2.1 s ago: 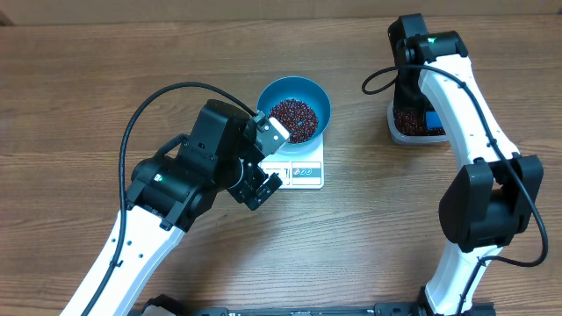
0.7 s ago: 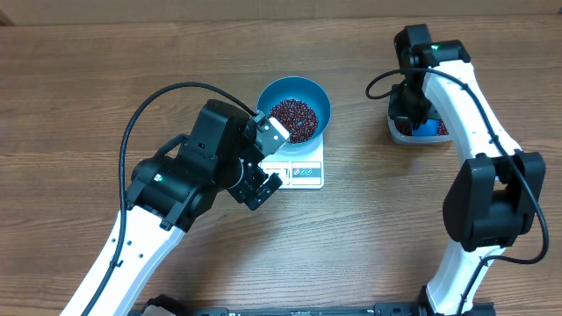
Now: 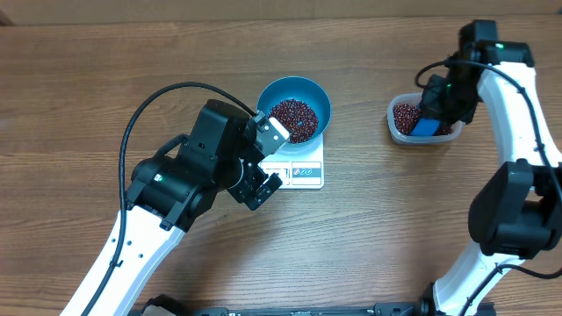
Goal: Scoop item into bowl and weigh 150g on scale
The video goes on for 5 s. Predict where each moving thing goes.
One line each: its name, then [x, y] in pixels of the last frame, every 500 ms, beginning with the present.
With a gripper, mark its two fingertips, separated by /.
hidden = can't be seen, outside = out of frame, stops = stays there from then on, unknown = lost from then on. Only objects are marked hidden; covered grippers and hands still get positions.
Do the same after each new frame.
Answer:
blue plastic scoop: [428, 122] [434, 117] [435, 115] [439, 114] [436, 104] [425, 92] [396, 86] [353, 87] [323, 90] [307, 102] [305, 98]
robot's right gripper: [429, 115]/[429, 115] [439, 114]/[439, 114] [444, 114]/[444, 114] [453, 114]/[453, 114] [455, 107]/[455, 107] [449, 99]/[449, 99] [416, 93]/[416, 93] [374, 94]/[374, 94] [341, 93]/[341, 93] [321, 102]/[321, 102] [314, 99]/[314, 99]

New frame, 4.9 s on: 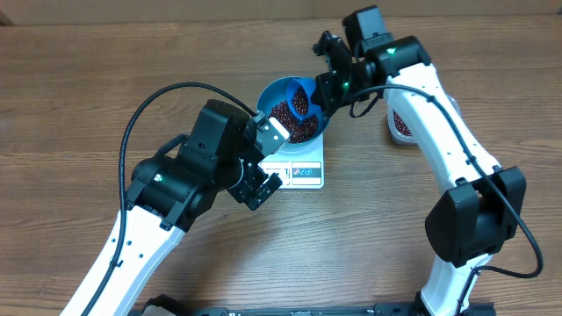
blue plastic scoop: [305, 98] [304, 95] [305, 93] [306, 90] [303, 91] [302, 91] [301, 91] hidden hidden [444, 107] [438, 118]
robot's right gripper: [316, 99]/[316, 99] [313, 99]/[313, 99] [313, 101]/[313, 101] [316, 96]/[316, 96] [311, 100]/[311, 100] [312, 101]/[312, 101] [321, 90]/[321, 90] [421, 64]/[421, 64] [467, 77]/[467, 77] [447, 96]/[447, 96] [435, 110]/[435, 110]

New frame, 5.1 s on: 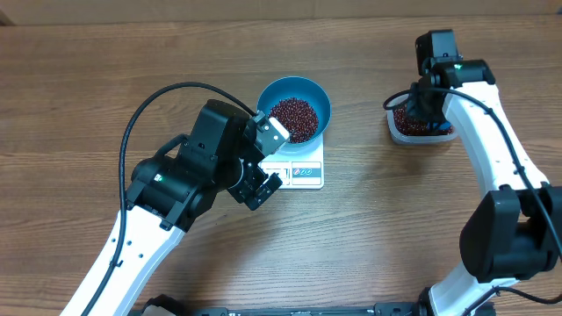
blue plastic scoop: [436, 120] [426, 124] [423, 124] [420, 124] [419, 122] [429, 116] [439, 112] [435, 110] [431, 107] [430, 104] [414, 97]
robot's right gripper: [432, 114]/[432, 114] [421, 116]/[421, 116] [413, 122]/[413, 122] [404, 121]/[404, 121] [416, 120]/[416, 120] [435, 120]/[435, 120] [444, 112]/[444, 112] [436, 111]/[436, 111] [438, 109]/[438, 109] [442, 107]/[442, 107] [433, 101]/[433, 101]

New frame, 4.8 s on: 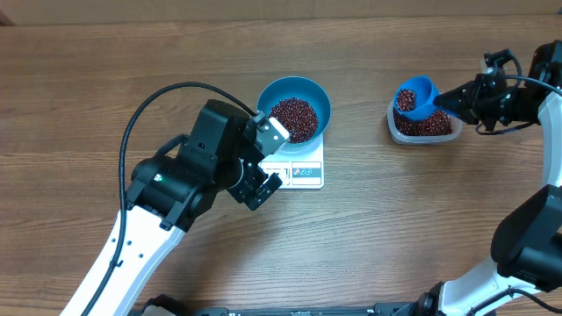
blue plastic scoop: [421, 99] [404, 94] [356, 82] [326, 90] [307, 93] [309, 89] stops
robot's right gripper: [436, 103]/[436, 103] [419, 98]/[419, 98] [372, 87]/[372, 87] [335, 96]/[335, 96] [317, 100]/[317, 100] stops

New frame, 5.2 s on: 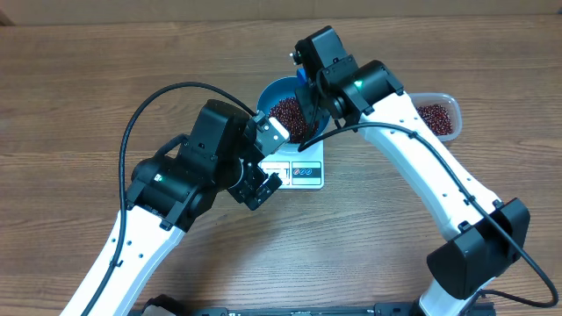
blue plastic scoop: [309, 86] [308, 87] [306, 89] hidden hidden [365, 61] hidden hidden [427, 128] hidden hidden
robot's right gripper: [317, 97]/[317, 97] [315, 98]/[315, 98] [316, 97]/[316, 97] [315, 98]/[315, 98] [319, 96]/[319, 96] [367, 82]/[367, 82] [422, 88]/[422, 88] [423, 97]/[423, 97] [421, 123]/[421, 123] stops

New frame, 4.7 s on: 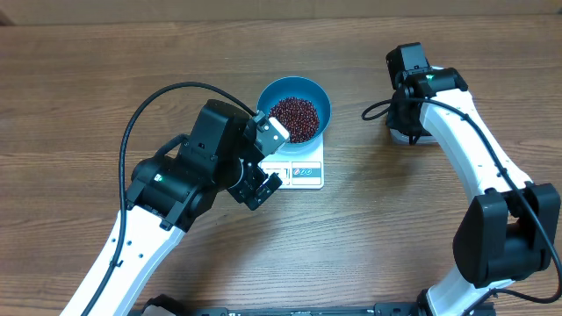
blue plastic scoop: hidden hidden hidden hidden hidden hidden [419, 117] [431, 113] [428, 106] [431, 90] [386, 84]
robot's right gripper: [418, 124]/[418, 124] [417, 125]/[417, 125] [408, 130]/[408, 130] [398, 128]/[398, 128] [405, 126]/[405, 126] [412, 122]/[412, 122] [418, 120]/[418, 120] [436, 120]/[436, 120] [432, 114]/[432, 114] [438, 101]/[438, 101] [397, 98]/[397, 98]

